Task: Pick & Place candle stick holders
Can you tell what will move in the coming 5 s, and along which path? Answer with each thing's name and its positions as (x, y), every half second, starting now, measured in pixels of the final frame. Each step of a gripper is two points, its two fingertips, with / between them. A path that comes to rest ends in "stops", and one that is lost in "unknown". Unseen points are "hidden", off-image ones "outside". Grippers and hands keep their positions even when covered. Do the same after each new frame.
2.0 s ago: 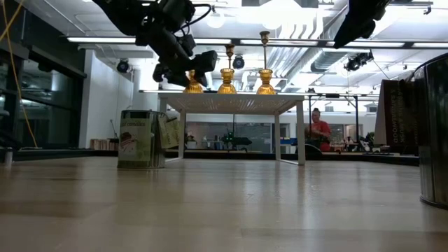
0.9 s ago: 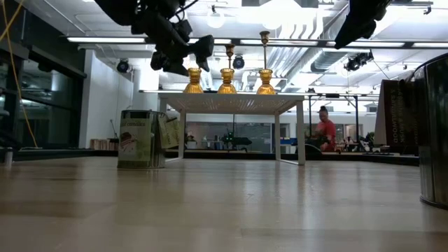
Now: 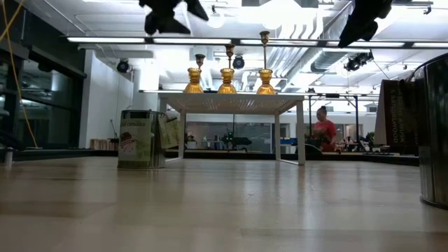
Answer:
robot's left gripper: (191, 32)/(208, 21) (173, 23)/(189, 6) (151, 20)/(164, 3) (123, 23)/(131, 4) (117, 28)/(123, 10) (117, 28)/(123, 10) (121, 23)/(124, 0) outside (116, 9)/outside stops
robot's right gripper: (342, 40)/(340, 47) (349, 29)/(347, 40) (367, 23)/(364, 38) (437, 18)/(425, 39) outside outside outside outside (435, 4)/(447, 63) outside outside

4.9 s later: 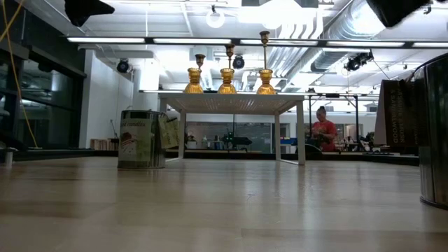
dark metal candle tin with brown tag: (447, 131) (447, 131) (447, 131) (447, 131) (447, 130) (447, 129) (447, 129) (447, 129) (447, 68) (382, 49) (303, 44)
robot's right gripper: outside outside outside outside outside outside outside outside outside (353, 20)/(374, 39) (294, 32)/(319, 45)

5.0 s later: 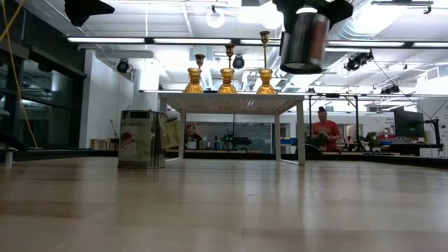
dark metal candle tin with brown tag: (306, 43) (267, 56) (265, 68) (265, 71) (262, 74) stops
robot's right gripper: (296, 31)/(321, 45) (259, 43)/(284, 55) (256, 57)/(280, 65) (257, 61)/(282, 68) (253, 66)/(278, 73) (248, 66)/(275, 74) (248, 67)/(276, 74) (251, 58)/(279, 66) (259, 38)/(285, 47) (273, 42)/(287, 48) (312, 52)/(316, 55)

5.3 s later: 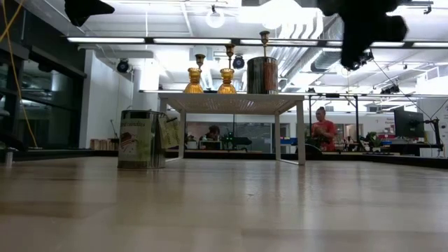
robot's left gripper: (115, 9)/outside (115, 9)/outside (115, 9)/outside (115, 9)/outside (115, 9)/outside (115, 9)/outside (115, 9)/outside (115, 9)/outside (117, 10)/outside (118, 10)/outside (131, 32)/(123, 8)
robot's right gripper: (341, 64)/(342, 64) (356, 72)/(356, 72) (345, 80)/(345, 80) (349, 87)/(349, 87) (374, 65)/(374, 65) (384, 51)/(384, 51) (374, 58)/(374, 58) stops

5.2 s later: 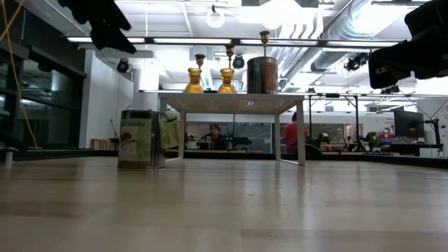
silver candle tin with green label: (142, 139) (142, 139) (142, 139) (142, 139) (142, 139) (142, 139) (140, 139) (135, 139) (132, 139) stops
robot's left gripper: (136, 48)/(130, 26) (141, 70)/(139, 53) (115, 105)/(132, 93) (122, 107)/(140, 98) (114, 113)/(131, 109) (112, 122)/(129, 120) (106, 127)/(122, 124) (102, 128)/(112, 126) (101, 128)/(109, 127) (100, 128)/(105, 127) (101, 128)/(103, 127)

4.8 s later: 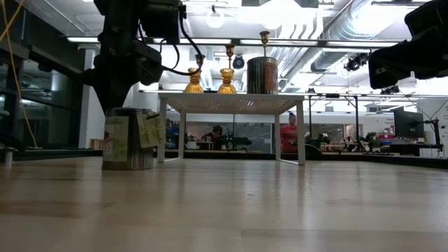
silver candle tin with green label: (130, 139) (125, 138) (120, 138) (120, 138) (126, 131) (152, 100) (177, 66) (201, 66) (214, 69) stops
robot's left gripper: (101, 128)/(104, 127) (102, 127)/(103, 127) (102, 127)/(102, 127) (110, 116)/(110, 116) (114, 113)/(114, 113) (138, 85)/(138, 85) (167, 52)/(167, 52) (196, 49)/(196, 49) (197, 57)/(197, 57) (200, 65)/(200, 65) (199, 66)/(199, 66)

